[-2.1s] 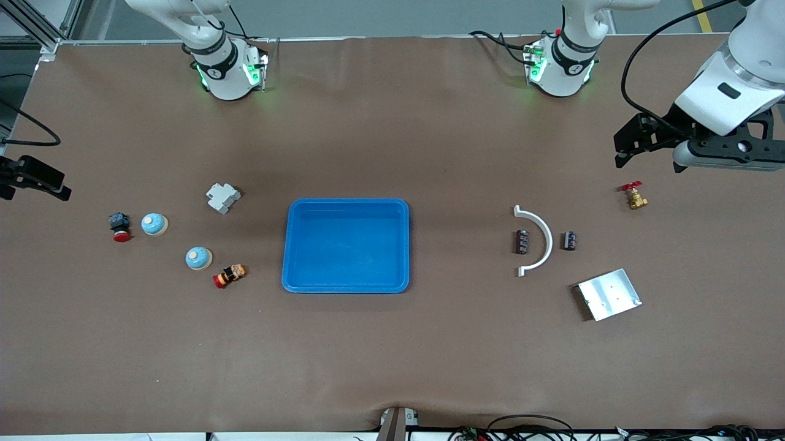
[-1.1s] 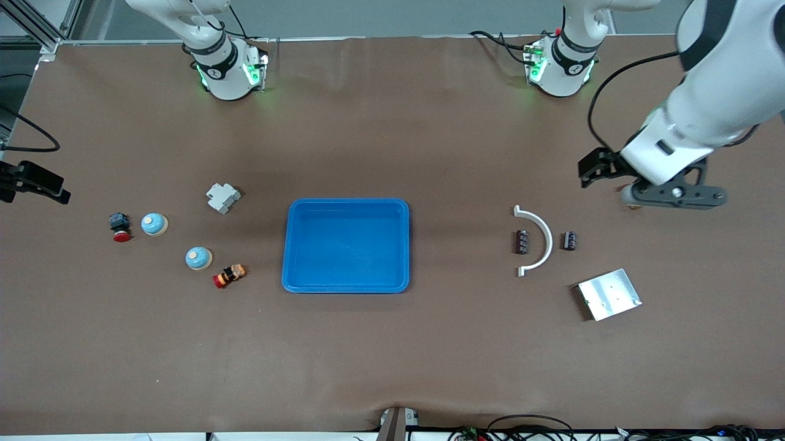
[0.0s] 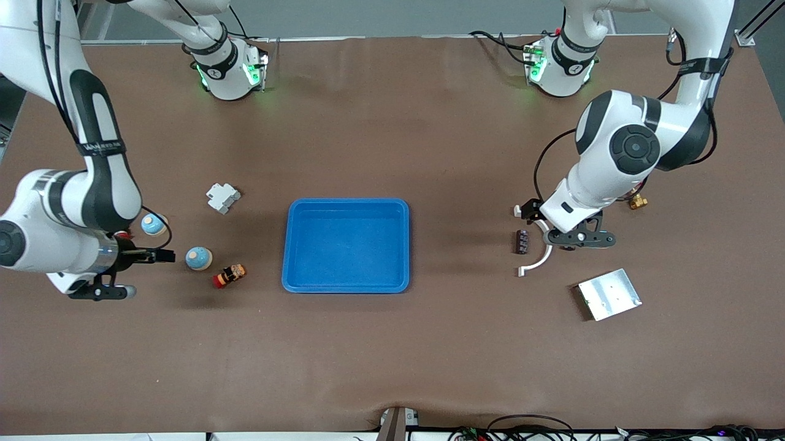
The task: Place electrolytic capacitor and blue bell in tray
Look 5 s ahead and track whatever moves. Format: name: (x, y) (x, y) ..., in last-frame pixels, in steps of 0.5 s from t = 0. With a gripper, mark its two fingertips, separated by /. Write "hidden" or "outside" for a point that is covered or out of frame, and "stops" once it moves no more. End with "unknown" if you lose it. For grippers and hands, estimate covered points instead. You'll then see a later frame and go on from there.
light blue bell: (199, 257) (199, 257) (199, 257) (199, 257) (199, 257) (199, 257) (200, 257) (202, 257) (265, 243) (309, 223) (309, 224)
long black electrolytic capacitor: (521, 241) (521, 241) hidden hidden hidden hidden hidden (520, 243) (509, 247) (483, 254) (464, 265)
robot's left gripper: (530, 221)/(568, 223) (516, 229)/(551, 232) (509, 236)/(542, 239) (505, 240)/(537, 244) (503, 242)/(535, 245) (502, 241)/(533, 245) (507, 243)/(530, 245) (519, 247)/(528, 246) (512, 252)/(520, 246) (479, 258)/(484, 249) (461, 264)/(462, 253)
robot's right gripper: (138, 258)/(172, 258) (172, 261)/(201, 262) (189, 261)/(218, 260) (180, 265)/(212, 261) (182, 261)/(213, 258) (182, 263)/(213, 260) (187, 261)/(209, 259) (192, 263)/(215, 260) (265, 247)/(288, 246) (297, 226)/(319, 227) (295, 224)/(317, 225)

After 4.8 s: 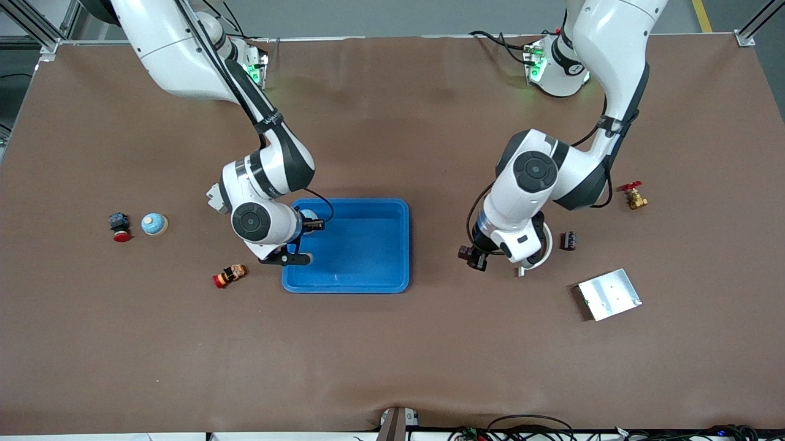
light blue bell: (153, 224) (153, 224) hidden (153, 224) (153, 224) (153, 224) (153, 224) (153, 224) (153, 224) (155, 227) (174, 236)
long black electrolytic capacitor: (475, 260) (449, 272) (418, 268) (403, 266) (384, 258) stops
robot's left gripper: (471, 264)/(473, 253) (442, 271)/(442, 259) (415, 269)/(415, 259) (401, 270)/(401, 260) (384, 266)/(385, 256) (377, 266)/(379, 257) (378, 266)/(379, 257) (380, 269)/(384, 247) (383, 268)/(388, 238) (399, 273)/(413, 242) (420, 269)/(444, 243)
robot's right gripper: (295, 224)/(318, 225) (287, 226)/(318, 228) (220, 245)/(252, 251) (145, 244)/(178, 244) (127, 233)/(159, 231) (133, 228)/(164, 226) (136, 227)/(167, 226) (138, 228)/(168, 227) (140, 226)/(170, 225) (146, 225)/(167, 223) (161, 243)/(182, 242)

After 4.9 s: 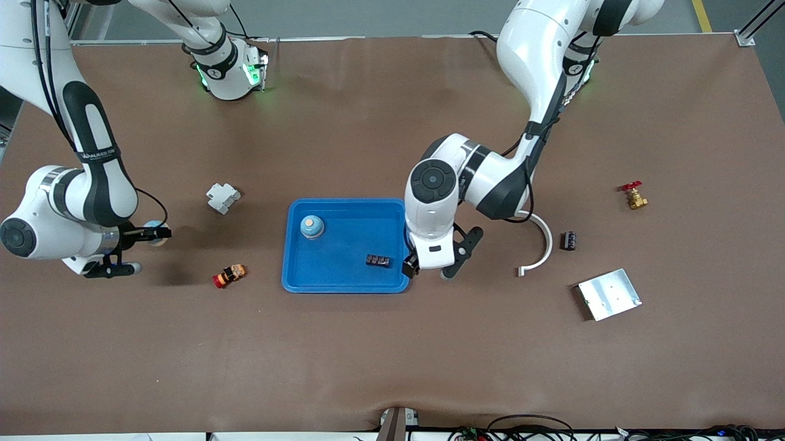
light blue bell: (156, 233) (219, 245) (283, 257) (304, 260) (308, 265) (319, 271) stops
robot's left gripper: (415, 271)/(436, 243) (437, 261)/(472, 247) (472, 256)/(511, 252) (516, 245)/(556, 248) (534, 244)/(570, 250) (551, 247)/(586, 255) (560, 250)/(594, 257) (557, 245)/(589, 251) (564, 242)/(594, 247) (572, 243)/(585, 244) (572, 249)/(583, 246)
robot's right gripper: (148, 235)/(169, 233) (223, 257)/(245, 259) (285, 260)/(307, 266) (296, 258)/(317, 264) (290, 263)/(311, 270) (264, 270)/(293, 282) (179, 272)/(213, 283) (53, 251)/(94, 259) (5, 216)/(53, 222) (7, 214)/(61, 213) outside/(35, 199)

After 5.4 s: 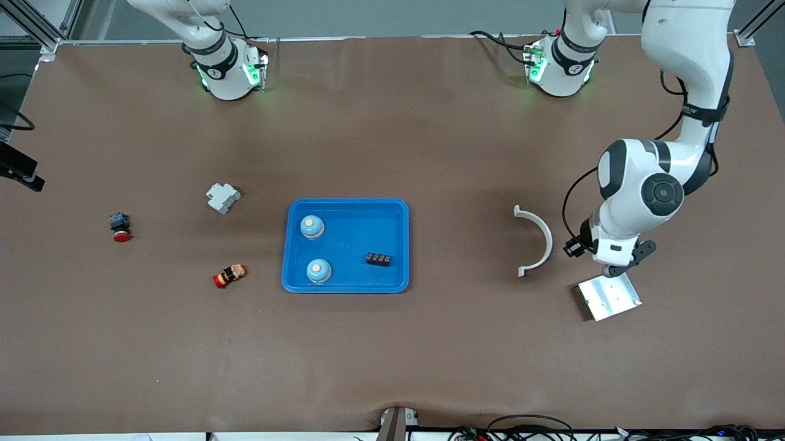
short black electrolytic capacitor: (574, 247) (535, 250) (483, 254) (442, 249) (412, 241) (390, 236) (380, 235) (377, 237) (376, 236) (377, 239) (378, 242)
robot's left gripper: (568, 251)/(577, 245) (530, 252)/(536, 240) (477, 252)/(480, 239) (435, 245)/(435, 232) (409, 234)/(408, 222) (386, 234)/(385, 222) (378, 240)/(378, 229) (376, 237)/(377, 227) (376, 236)/(378, 226) (380, 242)/(384, 217) (392, 243)/(403, 211)

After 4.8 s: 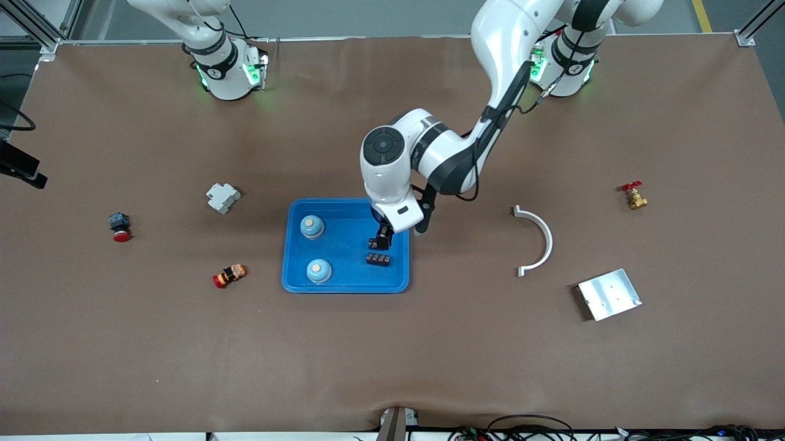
robot's left gripper: (386, 244)/(395, 213) (403, 249)/(417, 217) (443, 261)/(471, 235) (469, 249)/(510, 242) (528, 257)/(573, 260) (584, 260)/(631, 262) (614, 248)/(663, 248) (645, 238)/(695, 236) (646, 208)/(698, 209) (630, 201)/(682, 205) (649, 201)/(703, 202)

